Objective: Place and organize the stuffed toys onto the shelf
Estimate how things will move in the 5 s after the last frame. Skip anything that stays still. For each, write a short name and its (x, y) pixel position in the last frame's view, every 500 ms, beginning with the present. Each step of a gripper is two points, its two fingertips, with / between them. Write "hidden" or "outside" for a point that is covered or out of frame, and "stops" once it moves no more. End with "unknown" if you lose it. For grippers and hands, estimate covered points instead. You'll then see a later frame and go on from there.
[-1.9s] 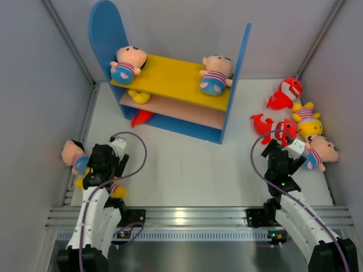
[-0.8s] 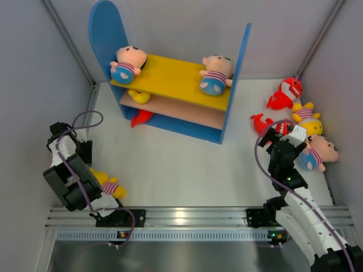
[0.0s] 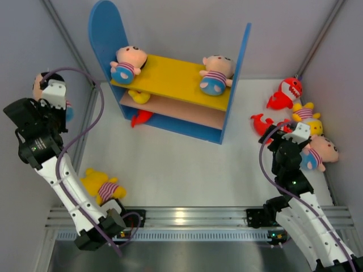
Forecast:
boy doll in striped shirt: (52, 98) (86, 27) (135, 43) (157, 57) (163, 65) stops
boy doll in striped shirt: (319, 152) (319, 152) (319, 152) (319, 152) (319, 152) (319, 152) (319, 152) (319, 152) (336, 111) (304, 35) (203, 31)
robot's left gripper: (61, 115)/(61, 115) (82, 53)/(82, 53) (144, 60)/(144, 60) (150, 70)/(150, 70) (154, 73)/(160, 83) (147, 75)/(158, 89) (139, 84)/(152, 99) (138, 90)/(150, 105) (125, 95)/(139, 107) (109, 121)/(125, 128) (102, 145)/(118, 150)
robot's right gripper: (268, 128)/(290, 136) (267, 133)/(289, 141) (271, 136)/(292, 145) (271, 136)/(292, 145) (270, 137)/(291, 146) (292, 132)/(310, 147) (314, 149)/(325, 168) (309, 156)/(313, 162) (329, 142)/(329, 143) (333, 34)/(334, 35) (181, 47)/(181, 47)

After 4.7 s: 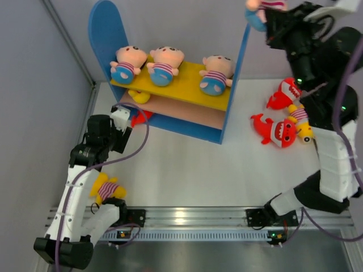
boy doll in striped shirt: (164, 65) (164, 65) (163, 65) (160, 65) (156, 64) stops
boy doll in striped shirt: (269, 3) (157, 50) (183, 48) (186, 56) (185, 62) (186, 67) stops
red shark plush: (276, 131) (276, 131) (276, 131) (276, 131) (276, 131) (276, 131) (276, 131) (276, 131) (276, 131) (273, 126) (298, 84)
robot's left gripper: (106, 134)/(122, 141) (102, 146)/(118, 151) (104, 146)/(120, 151) (105, 146)/(121, 151) (104, 146)/(121, 151) (104, 145)/(121, 150) (104, 145)/(121, 150) (106, 145)/(122, 150) (106, 146)/(123, 151) (108, 146)/(124, 151) (119, 141)/(132, 147)
robot's right gripper: (267, 10)/(268, 10) (164, 63)/(165, 63) (186, 59)/(187, 59) (189, 65)/(190, 66) (181, 73)/(182, 73) (182, 75)/(192, 79) (172, 70)/(193, 75) (235, 60)/(263, 64) (287, 121)/(306, 134) (282, 133)/(285, 135) (303, 105)/(303, 105)

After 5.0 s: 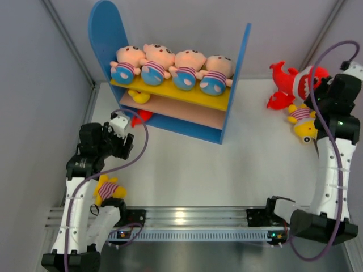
red shark plush: (300, 81) (268, 59) (175, 119) (161, 144) (149, 136) (151, 138) (156, 135) (168, 127) (171, 121) stops
robot's left gripper: (120, 139)/(133, 145) (124, 136)/(137, 147) (129, 141)/(143, 156) (133, 148)/(146, 164) (136, 148)/(144, 159) (144, 156)/(144, 156) (153, 151)/(153, 151) (165, 137)/(165, 137) (166, 127)/(169, 128) (158, 123)/(168, 129) (150, 124)/(161, 132)
robot's right gripper: (311, 95)/(311, 95) (292, 66)/(293, 66) (195, 116)/(196, 116) (175, 137)/(175, 137) (162, 131)/(163, 131) (162, 136)/(173, 130) (189, 128)/(204, 121) (199, 122)/(216, 115) (202, 123)/(219, 116) (222, 112)/(243, 109) (288, 95)/(304, 105)

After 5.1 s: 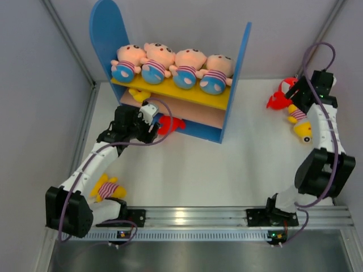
red shark plush: (286, 94) (286, 93) (286, 92) (278, 102) (249, 108) (231, 135) (214, 136) (198, 138) (197, 133) (200, 128) (201, 127)
robot's left gripper: (145, 126)/(157, 135) (138, 135)/(150, 143) (138, 134)/(150, 143) (131, 136)/(144, 145) (112, 157)/(129, 166) (108, 163)/(124, 172) stops
robot's right gripper: (287, 97)/(299, 107) (275, 103)/(284, 112) (279, 104)/(280, 105) (280, 110)/(281, 110) (247, 126)/(248, 126) (218, 148)/(218, 147) (194, 157)/(195, 157) (196, 153)/(197, 153) (202, 139)/(202, 139) (198, 133)/(206, 136) (196, 137)/(209, 141)

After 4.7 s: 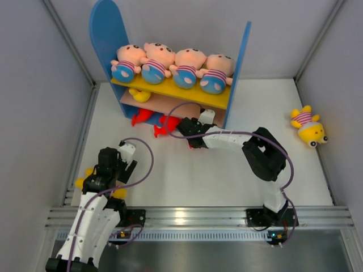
yellow frog plush: (309, 127) (309, 127) (309, 127) (309, 127) (309, 127) (309, 127) (309, 127) (307, 126) (303, 127) (284, 95) (215, 104)
robot's right gripper: (197, 133)/(208, 137) (194, 137)/(205, 141) (199, 133)/(199, 133) (194, 131)/(207, 134) (202, 135)/(220, 137) (251, 139)/(265, 148) (296, 101)/(309, 115) (293, 110)/(305, 121) (297, 119)/(298, 120) (282, 86)/(282, 87) (216, 96)/(217, 95)

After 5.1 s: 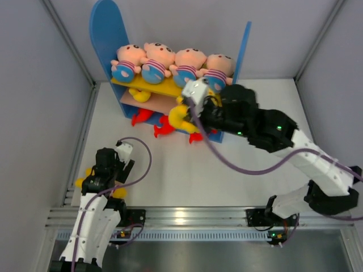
yellow frog plush: (192, 112) (174, 121) (164, 106) (165, 109) (166, 111) (167, 110) (168, 103) (168, 98) stops
robot's right gripper: (186, 116)/(186, 115) (169, 141)/(169, 140) (169, 124)/(169, 124) (172, 119)/(172, 118) (171, 129)/(170, 128) (168, 126)/(168, 126) (165, 106)/(165, 105) (163, 110)/(164, 103) (165, 114)/(166, 103) (166, 111)/(167, 104) (156, 118)/(156, 117)

